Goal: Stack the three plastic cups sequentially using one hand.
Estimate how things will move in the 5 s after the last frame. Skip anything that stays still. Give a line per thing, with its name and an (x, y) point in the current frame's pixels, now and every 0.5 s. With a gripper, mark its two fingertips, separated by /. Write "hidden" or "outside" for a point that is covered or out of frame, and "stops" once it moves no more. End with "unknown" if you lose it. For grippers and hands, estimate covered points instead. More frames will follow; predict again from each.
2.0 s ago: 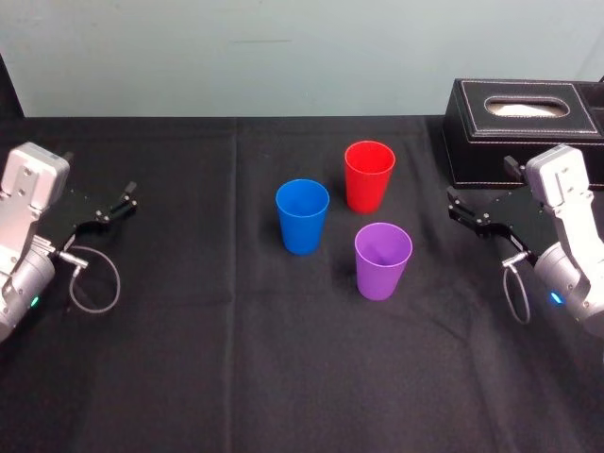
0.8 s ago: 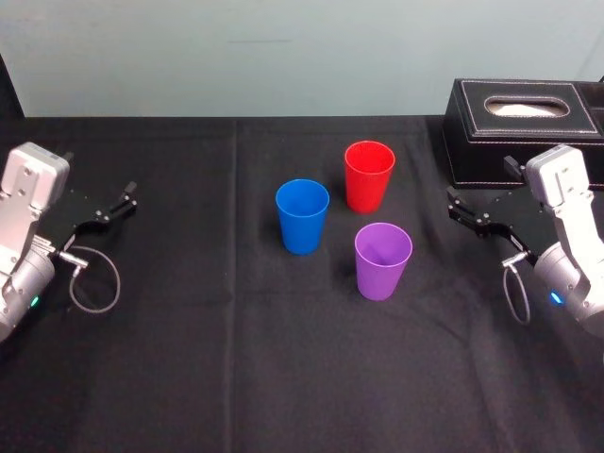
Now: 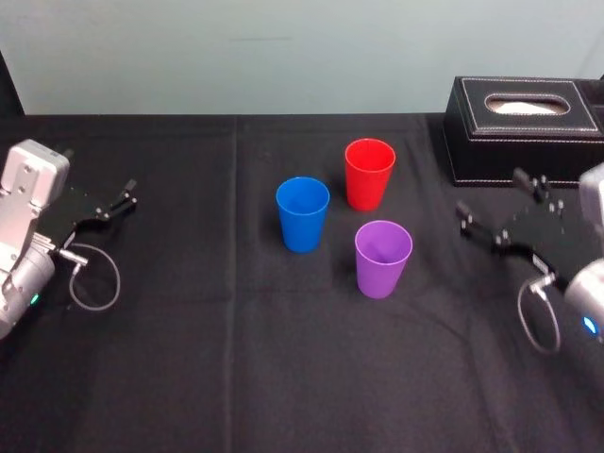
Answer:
purple plastic cup: (382, 260) (382, 260) (382, 260) (382, 260) (383, 258) (384, 256) (385, 253) (386, 185) (383, 129) (379, 111) (375, 118)
robot's right gripper: (459, 198)/(512, 171) (423, 283)/(467, 245) (382, 284)/(424, 246) (358, 262)/(402, 227) (352, 258)/(396, 225) (354, 256)/(394, 226) (362, 245)/(395, 221) (365, 178)/(399, 155) (359, 110)/(395, 92) (356, 94)/(391, 79) (353, 101)/(387, 86)

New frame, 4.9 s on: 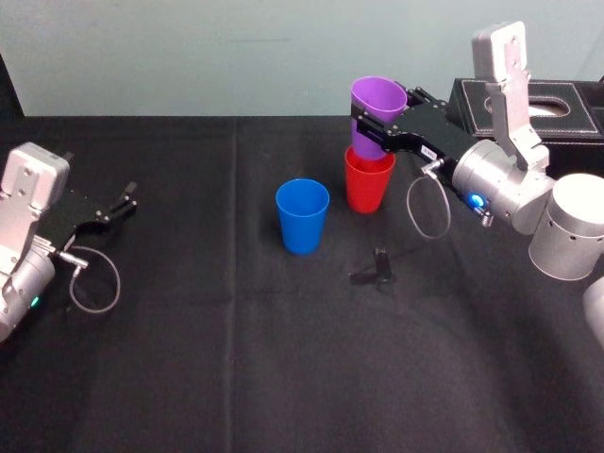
purple plastic cup: (377, 117) (371, 124) (374, 132) (373, 147) (372, 154) (372, 154) (371, 165) stops
robot's right gripper: (354, 100)/(388, 85) (349, 108)/(382, 93) (353, 113)/(386, 98) (353, 131)/(386, 116) (352, 139)/(384, 125) (352, 139)/(385, 124) (347, 142)/(392, 122) (349, 139)/(394, 118) (359, 175)/(402, 149) (331, 246)/(372, 212) (304, 237)/(346, 205)

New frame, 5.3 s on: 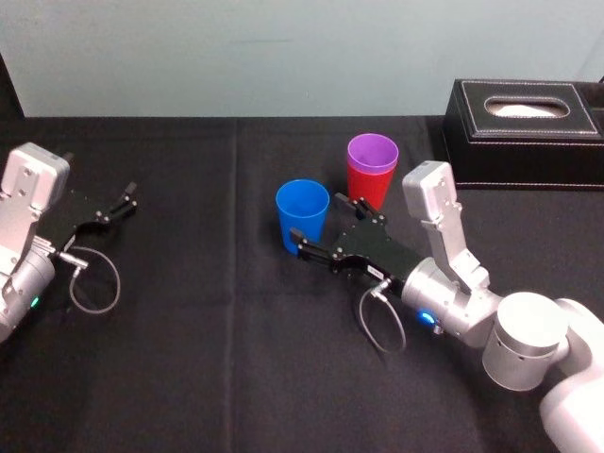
blue plastic cup: (302, 215) (302, 215) (301, 214) (301, 214) (304, 211) (323, 163) (358, 112) (377, 102) (385, 107) (382, 120) (378, 132)
robot's right gripper: (291, 226)/(334, 196) (279, 206)/(322, 178) (270, 204)/(313, 176) (268, 204)/(311, 177) (273, 200)/(307, 178) (292, 149)/(327, 128) (332, 87)/(368, 69) (355, 79)/(391, 64) (358, 89)/(393, 74) (356, 101)/(391, 86) (350, 115)/(384, 99)

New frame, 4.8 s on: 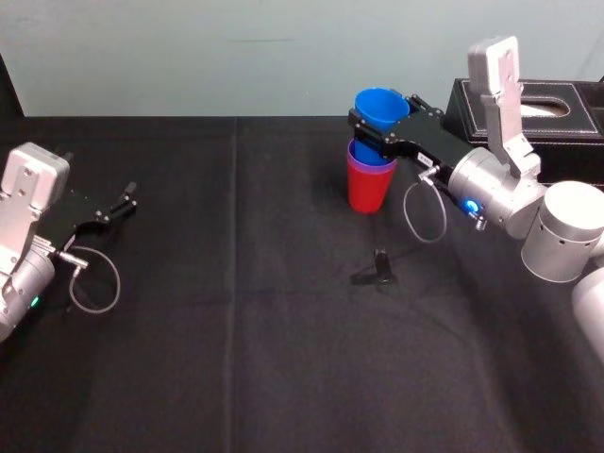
blue plastic cup: (379, 127) (377, 140) (375, 148) (374, 157) (372, 161) stops
robot's right gripper: (352, 109)/(386, 93) (350, 121)/(384, 105) (349, 132)/(382, 116) (349, 133)/(383, 117) (345, 135)/(389, 114) (352, 135)/(397, 113) (374, 177)/(423, 152) (383, 226)/(433, 201) (383, 238)/(433, 213) stops

